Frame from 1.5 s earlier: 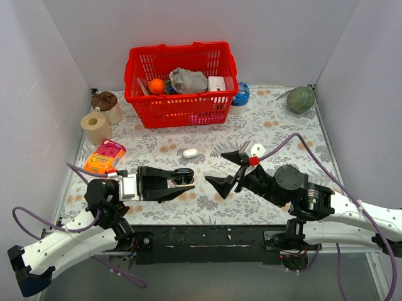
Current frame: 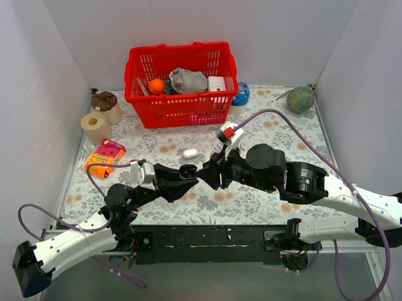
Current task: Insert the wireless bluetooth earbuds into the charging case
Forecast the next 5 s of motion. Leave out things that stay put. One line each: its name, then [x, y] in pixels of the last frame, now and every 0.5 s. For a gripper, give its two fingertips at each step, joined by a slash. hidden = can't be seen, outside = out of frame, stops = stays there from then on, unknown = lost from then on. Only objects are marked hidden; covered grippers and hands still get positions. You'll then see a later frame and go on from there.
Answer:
black charging case: [188, 171] [189, 171] [190, 171] [190, 171] [190, 170] [192, 167] [199, 161] [202, 158] [199, 160] [200, 172] hidden
robot's left gripper: [196, 173]/[198, 179] [198, 173]/[201, 179] [199, 173]/[201, 180] [198, 173]/[200, 179] [197, 172]/[200, 179] [200, 168]/[203, 174] [208, 162]/[211, 167] [208, 163]/[211, 168] [205, 165]/[208, 170] [204, 174]/[208, 177] [200, 197]/[205, 198]
robot's right gripper: [196, 173]/[203, 165] [194, 174]/[203, 166] [194, 173]/[203, 166] [197, 168]/[197, 168] [197, 167]/[197, 167] [199, 164]/[199, 164] [207, 158]/[207, 158] [207, 159]/[209, 158] [201, 166]/[206, 161] [212, 165]/[219, 160] [224, 172]/[231, 168]

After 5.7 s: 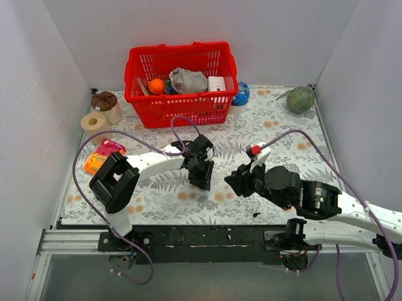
robot's left gripper: [203, 189]/[209, 190] [195, 193]/[200, 195] [188, 176]/[192, 181] [187, 174]/[190, 178] [187, 175]/[190, 180] [185, 174]/[188, 179] stops
robot's right gripper: [225, 178]/[232, 173] [223, 184]/[232, 179] [208, 178]/[218, 172] [227, 198]/[237, 193] [230, 212]/[240, 206] [225, 218]/[225, 218] [218, 220]/[218, 220] [215, 215]/[215, 215] [220, 209]/[223, 207] [202, 204]/[218, 196] [208, 205]/[222, 202]

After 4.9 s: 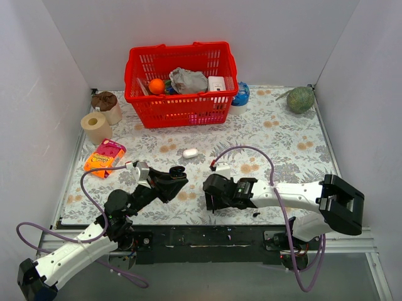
black charging case: [177, 172] [177, 172] [177, 173] [177, 173] [177, 173] [176, 173] [176, 171] [178, 166] [189, 148] [197, 139] [204, 131]
robot's left gripper: [184, 174]/[187, 179] [184, 174]/[187, 179] [184, 175]/[187, 179] [184, 175]/[187, 179] [184, 175]/[187, 179] [184, 175]/[187, 179] [183, 176]/[186, 180] [184, 169]/[188, 174] [196, 149]/[199, 154] [210, 133]/[214, 139] [213, 131]/[215, 138]
robot's right gripper: [208, 204]/[223, 201] [209, 207]/[221, 205] [209, 207]/[218, 206] [208, 207]/[216, 206] [208, 208]/[216, 207] [210, 209]/[213, 208] [216, 197]/[219, 195] [212, 167]/[215, 166] [222, 148]/[224, 145] [218, 133]/[220, 130] [222, 125]/[225, 123]

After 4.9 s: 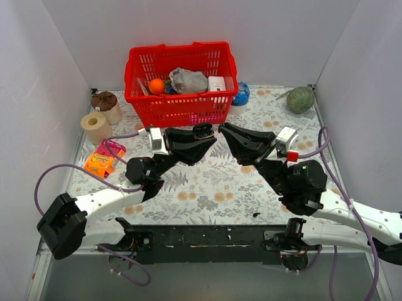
black charging case: [203, 131] [204, 132] [205, 132] [205, 132] [205, 132] [205, 132] [207, 132] [208, 132] [209, 132] [208, 134] [197, 146]
robot's left gripper: [213, 131]/[215, 138] [214, 132]/[216, 139] [214, 132]/[217, 139] [215, 133]/[217, 140] [216, 134]/[218, 141] [216, 133]/[217, 140] [217, 133]/[219, 140] [217, 134]/[220, 140] [218, 134]/[220, 141] [218, 134]/[220, 141] [205, 147]/[208, 154]
robot's right gripper: [222, 125]/[224, 123] [215, 129]/[217, 127] [215, 129]/[217, 126] [216, 128]/[218, 126] [214, 129]/[217, 127] [217, 131]/[219, 129] [218, 130]/[219, 128] [220, 126]/[222, 125] [222, 130]/[223, 129] [227, 130]/[227, 130] [238, 142]/[246, 139]

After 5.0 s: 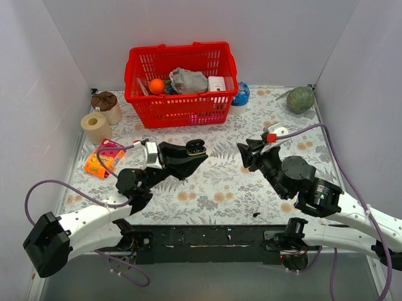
black charging case: [196, 147] [178, 164] [175, 170] [175, 172] [173, 173] [173, 174] [173, 174] [172, 174] [170, 172] [171, 172] [174, 171]
robot's left gripper: [204, 148]/[207, 154] [188, 164]/[190, 171] [185, 172]/[186, 178] [184, 174]/[185, 180] [183, 174]/[184, 180] [182, 174]/[184, 180] [183, 175]/[185, 181] [181, 175]/[182, 181] [179, 173]/[181, 178] [180, 173]/[182, 178] [183, 173]/[185, 178]
robot's right gripper: [238, 143]/[246, 139] [271, 153]/[280, 154] [273, 169]/[280, 172] [279, 174]/[289, 181] [284, 172]/[294, 179] [286, 167]/[293, 171] [279, 166]/[282, 167] [226, 172]/[228, 170] [220, 177]/[226, 170] [226, 174]/[226, 174] [221, 183]/[221, 183]

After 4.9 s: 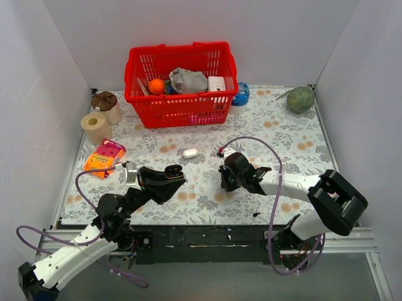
robot's right gripper: [222, 185]/[222, 185] [226, 175]/[226, 175] [231, 172]/[231, 172] [220, 176]/[220, 176] [224, 170]/[224, 170] [230, 174]/[230, 174] [234, 170]/[234, 170] [229, 165]/[229, 165] [223, 161]/[235, 158] [221, 167]/[231, 165] [222, 167]/[229, 166]

